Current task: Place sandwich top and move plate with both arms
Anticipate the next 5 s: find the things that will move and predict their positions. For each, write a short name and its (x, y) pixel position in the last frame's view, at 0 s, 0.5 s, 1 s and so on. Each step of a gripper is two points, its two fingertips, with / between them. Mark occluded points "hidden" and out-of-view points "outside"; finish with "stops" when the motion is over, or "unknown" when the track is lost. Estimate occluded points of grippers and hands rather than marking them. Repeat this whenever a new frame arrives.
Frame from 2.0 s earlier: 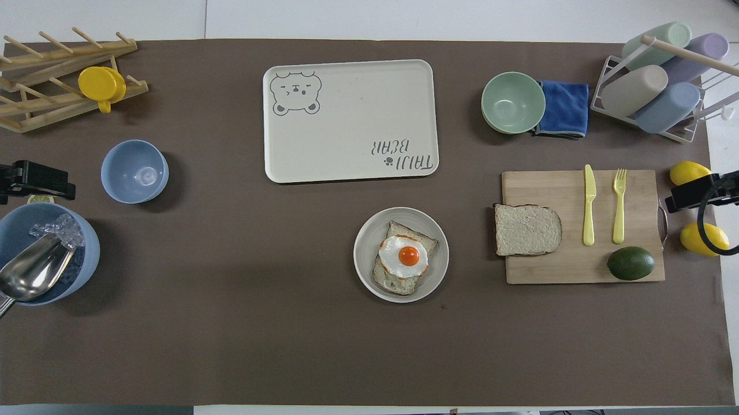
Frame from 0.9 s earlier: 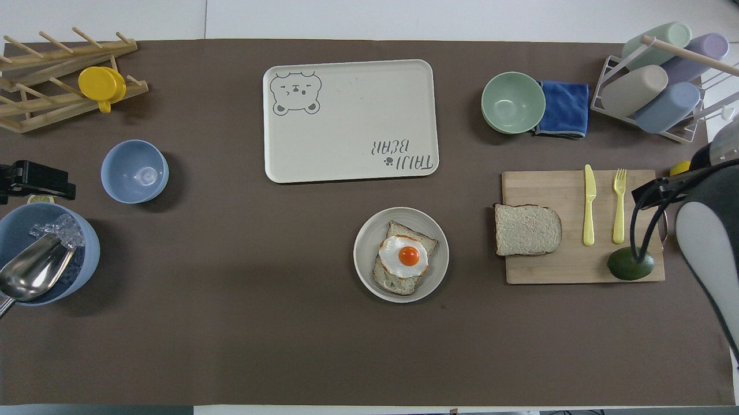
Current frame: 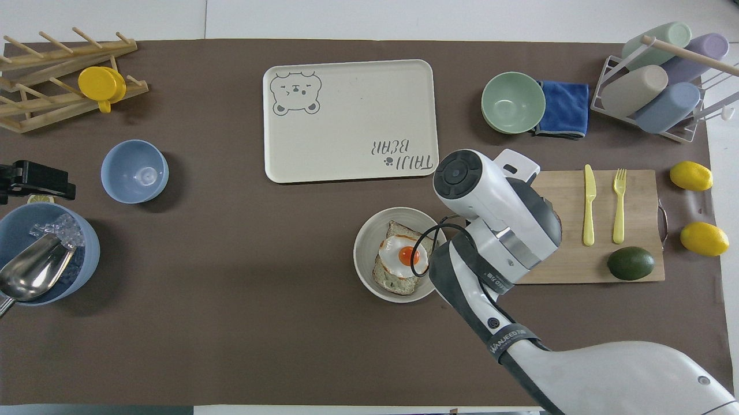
plain bread slice: hidden (527, 229) (527, 229) (530, 229) (523, 230) (500, 237) (463, 239) (417, 249) stops
robot's left gripper: (65, 191)/(1, 196) (65, 191)/(1, 196) (65, 191)/(1, 196) (65, 191)/(1, 196) (65, 191)/(1, 196) (67, 191)/(2, 195) (67, 191)/(2, 196) (65, 191)/(0, 196) (49, 191)/outside stops
robot's right gripper: (536, 217)/(493, 225) (531, 216)/(488, 223) (531, 222)/(490, 229) (527, 229)/(495, 234) (516, 232)/(509, 233) (501, 241)/(495, 242) (465, 241)/(460, 243) (423, 250)/(418, 252) (406, 253)/(402, 254) (404, 255)/(392, 258) (399, 250)/(363, 259)

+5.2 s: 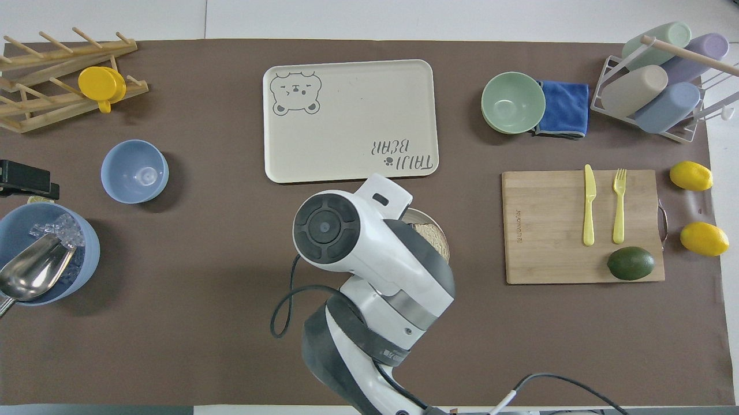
plain bread slice: (412, 251) (412, 251) (412, 251) (412, 251) (412, 251) (412, 251) (412, 251) (411, 251) (410, 249) (401, 222) (382, 163)
round white plate: (401, 255) (401, 255) (401, 255) (401, 255) (401, 255) (401, 255) (401, 255) (400, 254) (399, 253) (391, 229) (374, 173)
bread slice with fried egg: hidden (404, 257) (404, 257) (404, 257) (404, 257) (404, 257) (404, 257) (404, 257) (403, 255) (394, 231) (378, 176)
robot's left gripper: (49, 191)/outside (86, 183)/(25, 193) (221, 183)/(177, 193) (324, 218)/(285, 221) (350, 234)/(312, 236) (361, 243)/(327, 245) (361, 249)/(343, 250) (360, 251)/(349, 252) (356, 252)/(355, 252) (351, 241)/(349, 241) (319, 177)/(318, 177)
robot's right gripper: (398, 239)/(356, 248) (522, 196)/(464, 205) (652, 198)/(583, 206) (704, 204)/(635, 206) (684, 203)/(620, 205) (693, 212)/(627, 213) (700, 215)/(635, 215) (702, 212)/(637, 212) (726, 205)/(658, 203) stops

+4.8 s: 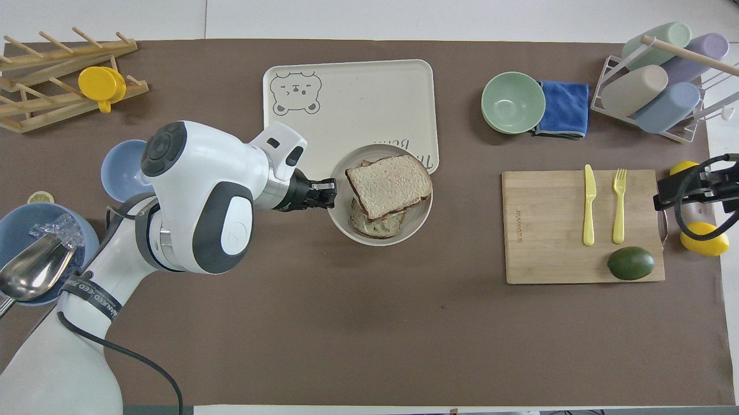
plain bread slice: (388, 186) (372, 126) (368, 115) (366, 113) stops
round white plate: (380, 195) (365, 138) (362, 126) (360, 123) stops
bread slice with fried egg: (383, 198) (369, 140) (366, 128) stops
robot's left gripper: (331, 201)/(330, 201) (317, 146)/(316, 146) (318, 133)/(317, 133) (318, 134)/(317, 135) (315, 133)/(310, 135) (288, 107)/(254, 124) (204, 104)/(161, 124) (137, 113)/(86, 134) (71, 168)/(9, 183) (85, 215)/(24, 224) (81, 192)/(15, 199)

